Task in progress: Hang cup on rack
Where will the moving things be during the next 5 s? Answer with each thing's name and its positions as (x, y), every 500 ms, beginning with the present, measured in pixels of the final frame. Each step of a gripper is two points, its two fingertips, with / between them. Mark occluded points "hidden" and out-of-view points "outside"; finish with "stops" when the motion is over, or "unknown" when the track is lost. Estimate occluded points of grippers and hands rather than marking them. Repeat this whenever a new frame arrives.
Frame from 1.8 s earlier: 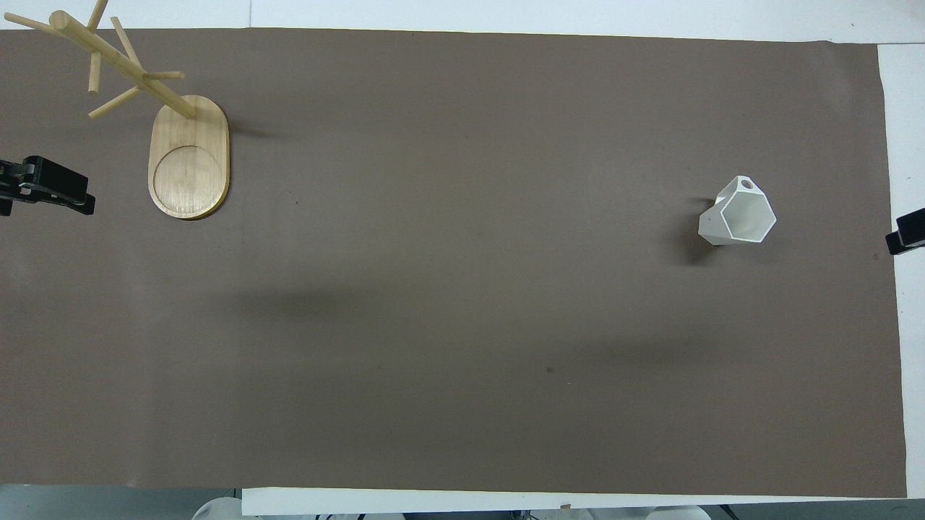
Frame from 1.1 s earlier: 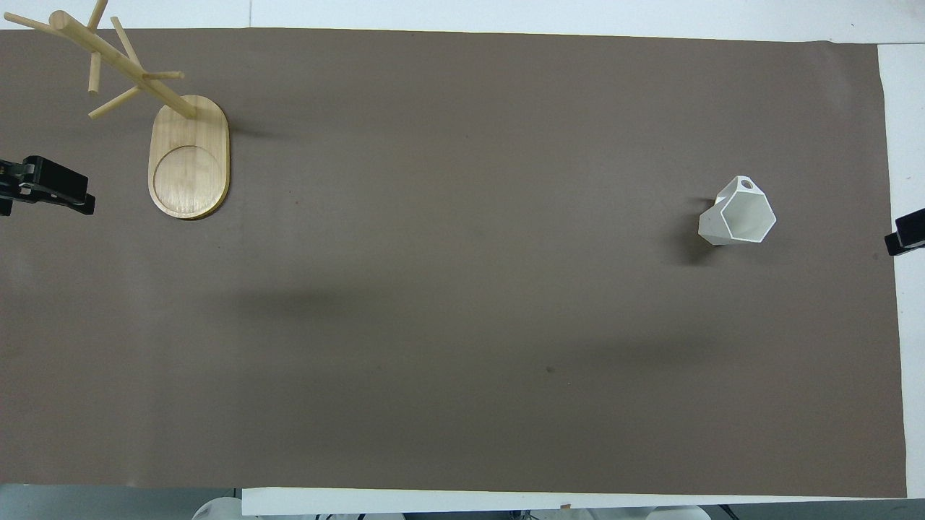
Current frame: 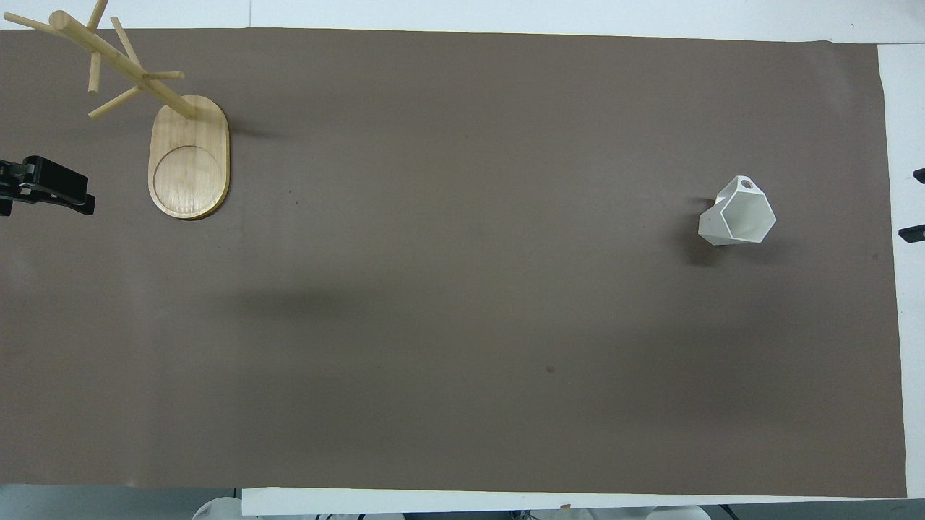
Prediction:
white faceted cup: (737, 212) (737, 212) (737, 212) (737, 212) (737, 212) (737, 212) (736, 210) (731, 213) (721, 216) (663, 173) (565, 140)
robot's right gripper: (917, 179)/(904, 233) (854, 169)/(856, 224) (811, 178)/(812, 232) (778, 186)/(780, 239) (745, 193)/(748, 244) (730, 192)/(733, 242) (722, 194)/(726, 244) (711, 200)/(715, 251) (696, 205)/(701, 247) (636, 164)/(642, 210) (542, 128)/(538, 174)

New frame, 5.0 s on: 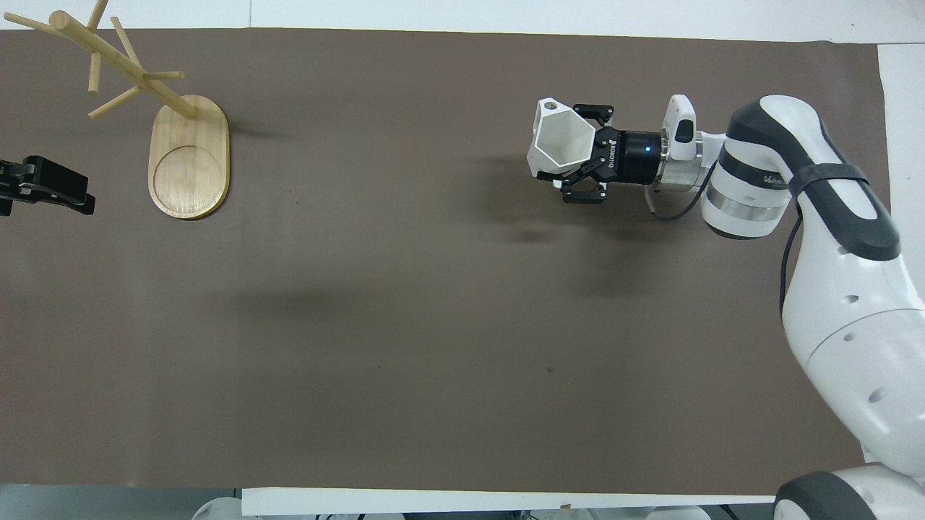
white faceted cup: (559, 139) (471, 140) (392, 184) (401, 209) (404, 216) (405, 217) (407, 214) (410, 212) (409, 197) (365, 157) (286, 96)
robot's left gripper: (83, 205)/(5, 207) (175, 181)/(98, 192) (313, 173)/(244, 188) (355, 170)/(293, 196) (403, 203)/(345, 236) (401, 209)/(359, 239) (391, 223)/(372, 237) (383, 229)/(381, 230) (385, 220)/(384, 222) (350, 179)/(349, 181) (264, 113)/(263, 115)
robot's right gripper: (537, 128)/(533, 173) (451, 131)/(439, 175) (387, 168)/(373, 215) (398, 196)/(383, 242) (400, 197)/(385, 244) (400, 197)/(385, 244) (400, 197)/(385, 243) (402, 195)/(386, 241) (421, 178)/(398, 234) (519, 135)/(501, 195) (651, 145)/(648, 206)

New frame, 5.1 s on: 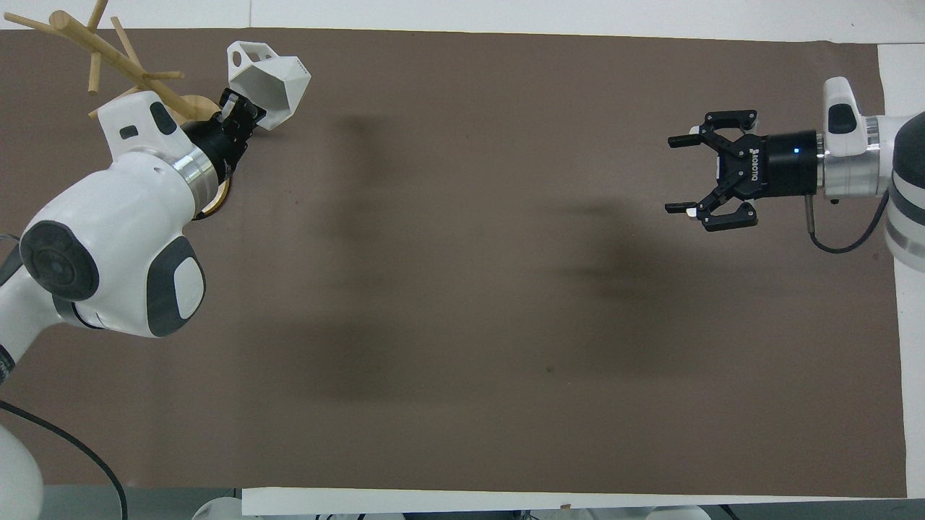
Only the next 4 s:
white faceted cup: (269, 84) (233, 92) (214, 103) (209, 107) (205, 101) (195, 102) (183, 101) stops
robot's left gripper: (255, 110)/(255, 112) (207, 119)/(206, 121) (197, 123)/(196, 125) (194, 132)/(193, 134) (188, 124)/(187, 126) (177, 124)/(176, 126) (157, 127)/(155, 130) (159, 139)/(138, 180) (109, 175)/(56, 212)
robot's right gripper: (667, 146)/(664, 206) (737, 170)/(723, 222) (871, 178)/(826, 222) outside/(886, 251) outside/(894, 265) outside/(897, 260) outside/(871, 248) stops

